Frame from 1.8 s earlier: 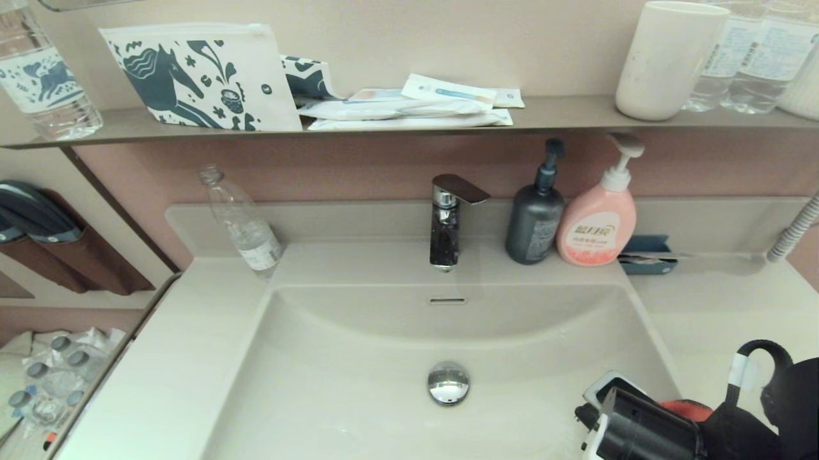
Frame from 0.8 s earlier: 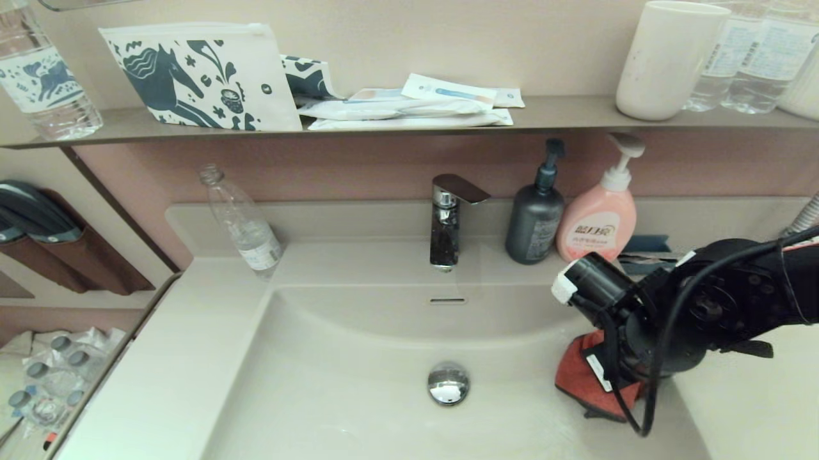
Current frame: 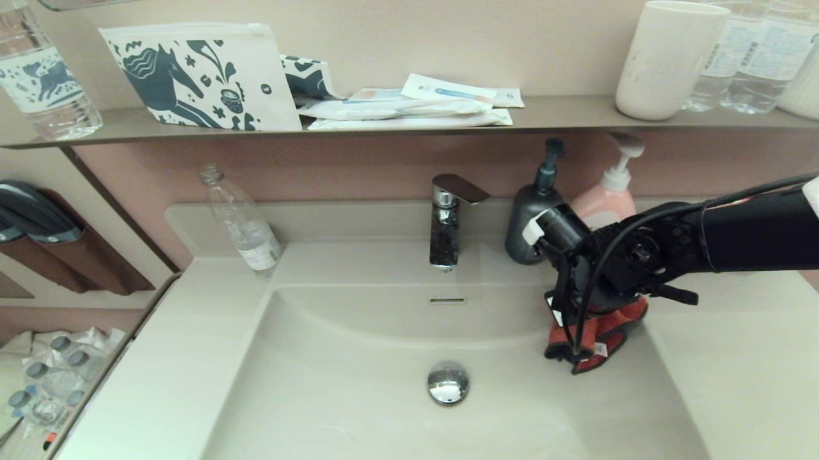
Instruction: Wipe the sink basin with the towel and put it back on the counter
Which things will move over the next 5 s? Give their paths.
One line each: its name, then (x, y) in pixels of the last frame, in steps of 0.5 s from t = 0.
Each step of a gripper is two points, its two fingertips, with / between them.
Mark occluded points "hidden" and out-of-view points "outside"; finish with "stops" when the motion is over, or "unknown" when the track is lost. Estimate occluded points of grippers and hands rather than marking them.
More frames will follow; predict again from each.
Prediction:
orange and dark gray towel: (592, 332) (561, 348) (529, 356) (491, 361) (468, 378) (449, 371) (449, 358) (476, 352) (510, 342) (521, 348) (497, 370)
robot's right gripper: (579, 302)/(581, 301) (546, 318)/(547, 318) (510, 324)/(511, 323) (471, 333)/(472, 332) (444, 357)/(445, 356) (424, 345)/(425, 344) (435, 326)/(437, 325) (469, 320)/(470, 319) (508, 314)/(510, 313) (512, 311)/(514, 310) (469, 337)/(471, 336)

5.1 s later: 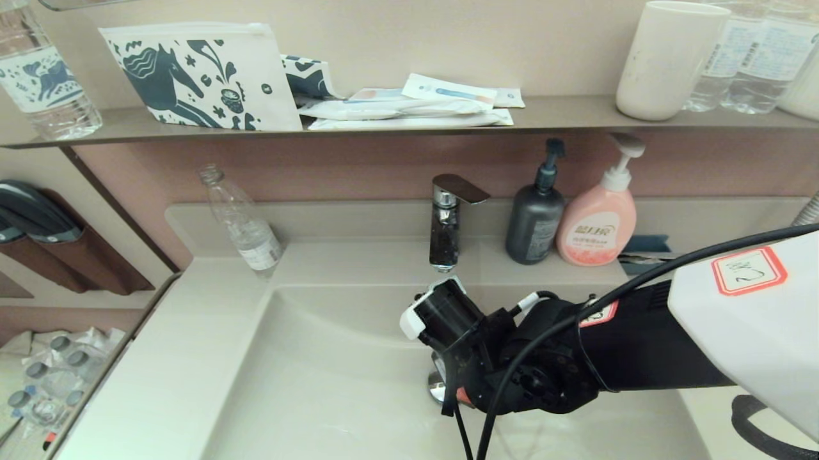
orange and dark gray towel: (489, 377) (481, 372) (491, 364) (503, 357) (495, 366) (469, 362) (433, 334) (447, 326) (469, 321) (492, 317) (538, 325)
robot's right gripper: (467, 340)/(469, 339) (461, 336)/(462, 336) (481, 331)/(482, 330) (509, 327)/(511, 326) (490, 354)/(492, 354) (459, 361)/(461, 361) (422, 315)/(424, 314) (436, 301)/(437, 301) (464, 289)/(466, 288) (517, 291)/(519, 290) (561, 296)/(562, 295)

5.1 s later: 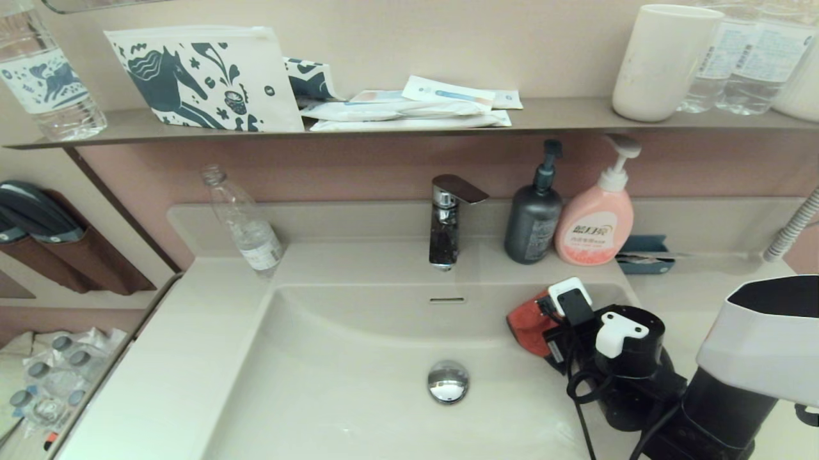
orange and dark gray towel: (544, 326) (555, 348) (586, 379) (583, 417) (539, 449) (466, 454) (433, 442) (475, 432) (538, 414) (555, 405) (540, 395)
robot's right gripper: (567, 301)/(569, 300) (579, 327)/(581, 326) (616, 350)/(617, 348) (626, 418)/(628, 416) outside outside (433, 428)/(435, 428) (473, 416)/(475, 415) (550, 397)/(552, 396) (565, 390)/(568, 389) (550, 380)/(552, 379)

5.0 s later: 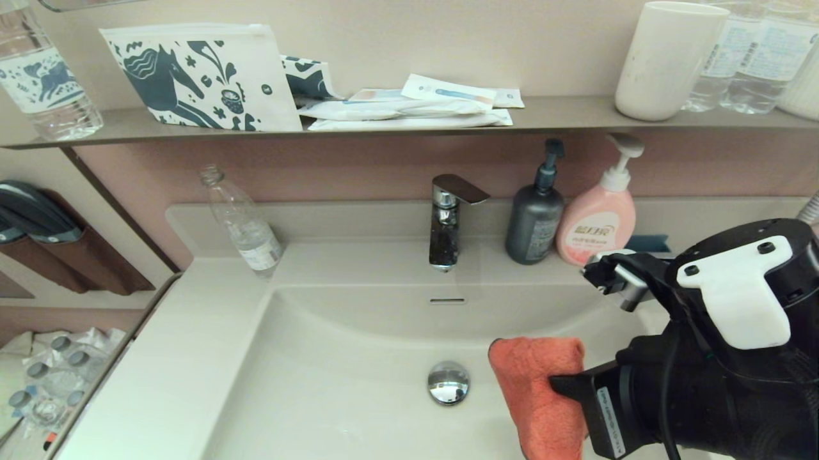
orange and dark gray towel: (540, 395) (536, 389) (534, 377) (495, 367) (456, 358) (443, 352) (433, 346) (421, 342) (410, 338) (404, 333) (402, 328)
robot's left gripper: outside outside (75, 457)/(76, 458) (178, 401)/(179, 401) (290, 361)/(291, 361) (338, 360)/(353, 363) (345, 357)/(389, 365) (349, 358)/(405, 372) (352, 343)/(414, 361) (361, 333)/(427, 344) (360, 333)/(427, 340)
robot's right gripper: (550, 380)/(552, 379) (547, 373)/(549, 372) (542, 355)/(544, 354) (491, 343)/(494, 342) (459, 340)/(461, 339) (441, 328)/(444, 327) (434, 325)/(436, 325) (418, 322)/(421, 322) (406, 318)/(408, 318) (398, 311)/(400, 310) (393, 306)/(396, 305)

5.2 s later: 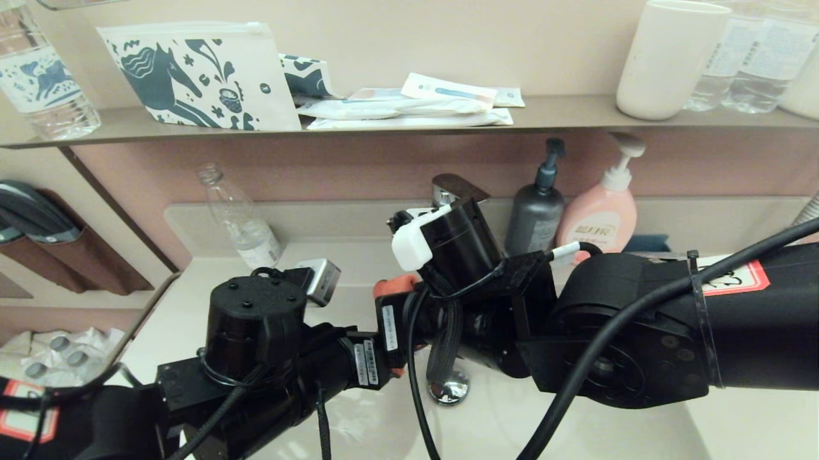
orange and dark gray towel: (402, 326) (400, 331) (402, 341) (407, 340) (412, 339) (423, 346) (411, 392) (399, 384) (364, 395) (333, 385) (305, 369)
robot's left gripper: (362, 331)/(430, 338) (379, 337)/(434, 346) (413, 354)/(415, 354) (412, 357)/(413, 357) (405, 376)/(406, 376) (393, 372)/(394, 373) (391, 370)/(392, 370) (367, 367)/(368, 367) (330, 377)/(331, 377) (288, 360)/(289, 360) (272, 358)/(273, 358)
robot's right gripper: (391, 308)/(393, 307) (387, 312)/(390, 311) (388, 318)/(390, 317) (388, 319)/(390, 319) (402, 317)/(405, 317) (416, 321)/(422, 320) (396, 327)/(445, 318) (422, 340)/(486, 328) (524, 345)/(527, 345) (692, 335)/(694, 335) outside

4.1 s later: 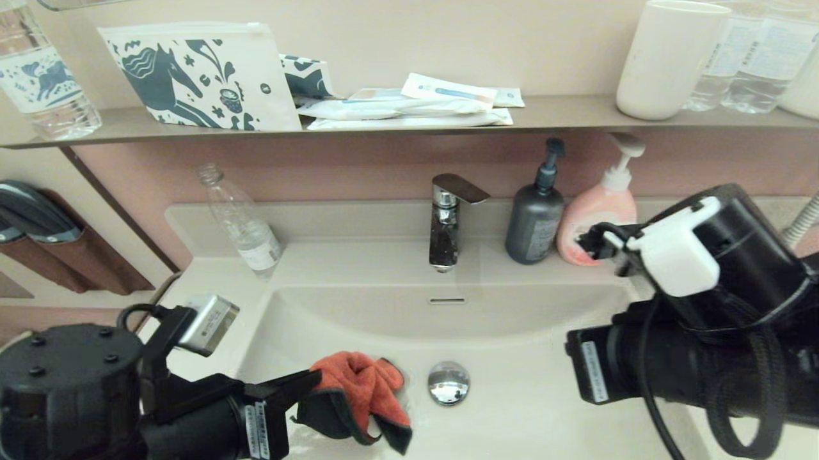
orange and dark gray towel: (354, 397) (326, 381) (297, 364) (268, 348) (235, 333) (189, 311) (132, 305) (103, 335) (154, 342) (181, 348) (187, 348)
robot's left gripper: (316, 375)/(317, 375) (284, 359)/(285, 359) (263, 349)/(264, 349) (200, 306)/(201, 305) (160, 292)/(161, 292) (97, 255)/(99, 255) (26, 231)/(28, 231) (32, 285)/(34, 285) (100, 298)/(101, 298) (153, 306)/(154, 306) (192, 304)/(193, 304)
robot's right gripper: (562, 346)/(563, 345) (766, 337)/(767, 337) outside outside outside outside outside stops

